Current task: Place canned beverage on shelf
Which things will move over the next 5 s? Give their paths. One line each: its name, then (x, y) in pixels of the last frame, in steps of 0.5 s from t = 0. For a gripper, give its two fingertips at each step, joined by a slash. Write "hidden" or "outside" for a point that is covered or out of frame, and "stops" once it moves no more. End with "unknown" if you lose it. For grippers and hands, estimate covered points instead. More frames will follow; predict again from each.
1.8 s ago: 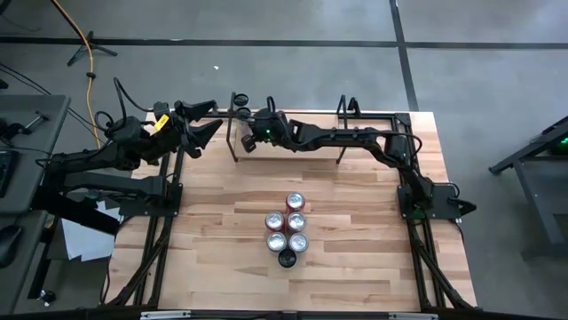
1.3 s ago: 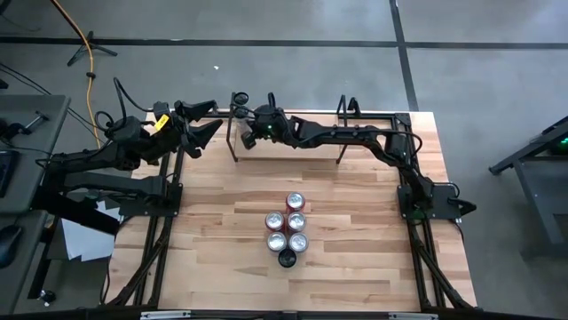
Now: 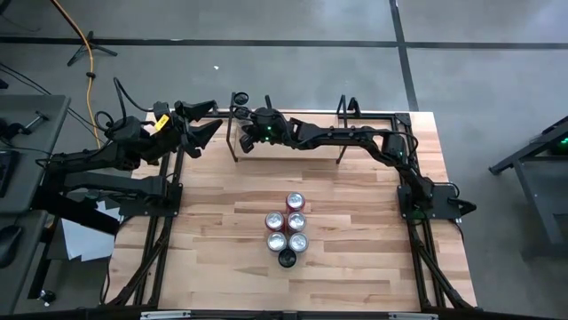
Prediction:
robot's left gripper: (215, 103)/(221, 119) (215, 103)/(221, 119) (215, 103)/(221, 119) (215, 103)/(221, 119) (216, 104)/(221, 120) (218, 106)/(223, 123) (230, 119)/(230, 134) (270, 171)/(273, 198) (287, 232)/(283, 261) (296, 245)/(292, 272) (297, 240)/(294, 267)
robot's right gripper: (243, 128)/(243, 128) (252, 125)/(252, 125) (248, 123)/(248, 123) (254, 127)/(254, 127) (281, 137)/(281, 137) (298, 175)/(298, 175) (299, 167)/(299, 167) (326, 142)/(326, 142) (332, 147)/(332, 147) (334, 152)/(334, 152) (333, 160)/(333, 160)

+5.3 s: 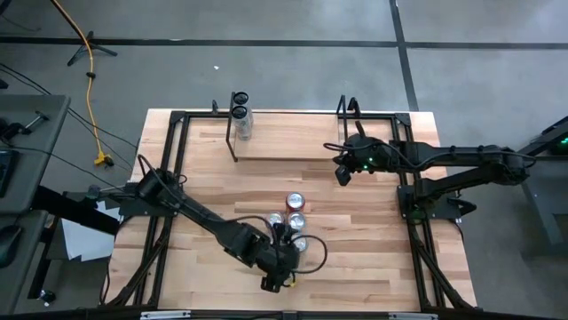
clear bottle with black cap: hidden hidden hidden hidden (248, 128) (261, 130) (274, 133) (265, 137) stops
robot's left gripper: (293, 248)/(289, 274) (292, 245)/(289, 269) (291, 248)/(289, 262) (291, 223)/(291, 239) (244, 118)/(254, 128) (260, 115)/(269, 123) (263, 116)/(272, 124) (263, 125)/(270, 133) stops
robot's right gripper: (333, 159)/(333, 159) (333, 158)/(333, 158) (334, 156)/(334, 156) (334, 155)/(334, 155) (335, 152)/(335, 152) (336, 151)/(336, 151) (343, 156)/(343, 156) (335, 146)/(335, 146) stops

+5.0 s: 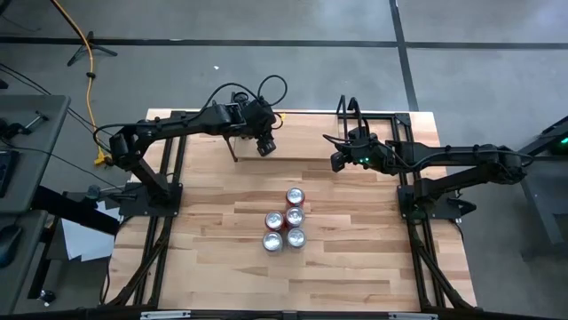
clear bottle with black cap: (265, 138) (265, 138) (265, 138) (265, 138) (265, 138) (265, 138) (265, 138) (265, 136) (264, 128) (272, 123) (272, 129)
robot's left gripper: (264, 124)/(270, 135) (262, 120)/(272, 137) (275, 98)/(285, 120) (279, 108)/(278, 131) (269, 111)/(266, 132) (268, 117)/(265, 138) (267, 123)/(264, 143) (267, 123)/(265, 140) (265, 117)/(267, 126) (265, 111)/(272, 118) (265, 118)/(274, 125)

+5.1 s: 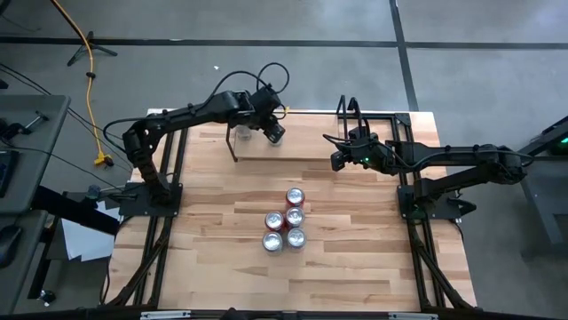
robot's left gripper: (264, 119)/(273, 126) (263, 121)/(272, 128) (266, 124)/(274, 133) (264, 122)/(275, 134) (279, 114)/(284, 132) (276, 113)/(274, 129) (265, 104)/(267, 122) (272, 107)/(273, 127) (272, 115)/(271, 137) (272, 115)/(272, 137) (270, 122)/(270, 142)

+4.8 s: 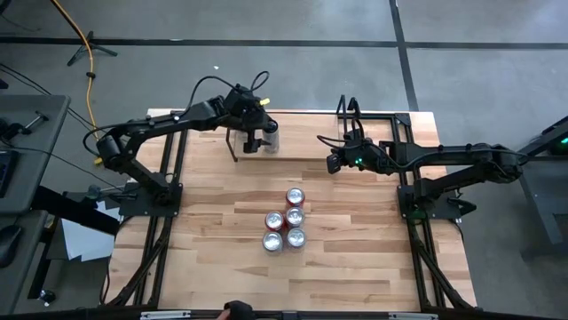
clear bottle with black cap: (271, 136) (271, 136) (272, 134) (269, 125) (267, 130) stops
robot's left gripper: (271, 121)/(270, 142) (271, 123)/(270, 142) (269, 122)/(271, 131) (260, 109)/(267, 115) (259, 120)/(266, 126) (260, 123)/(268, 131) (260, 121)/(269, 131) (260, 121)/(269, 131) (260, 121)/(269, 130) (259, 119)/(270, 131) (263, 114)/(275, 128)

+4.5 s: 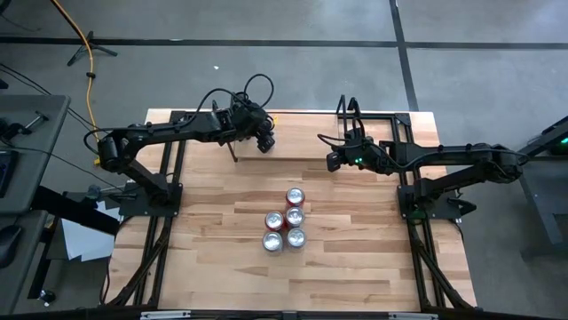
clear bottle with black cap: (265, 134) (265, 134) (265, 134) (265, 134) (265, 134) (265, 134) (266, 134) (258, 136) (245, 139) stops
robot's left gripper: (259, 119)/(270, 131) (263, 114)/(275, 128) (262, 104)/(273, 120) (263, 115)/(265, 132) (265, 115)/(262, 133) (264, 117)/(260, 134) (265, 119)/(262, 135) (261, 120)/(260, 129) (242, 127)/(242, 136) (237, 122)/(239, 132) (237, 120)/(240, 133)

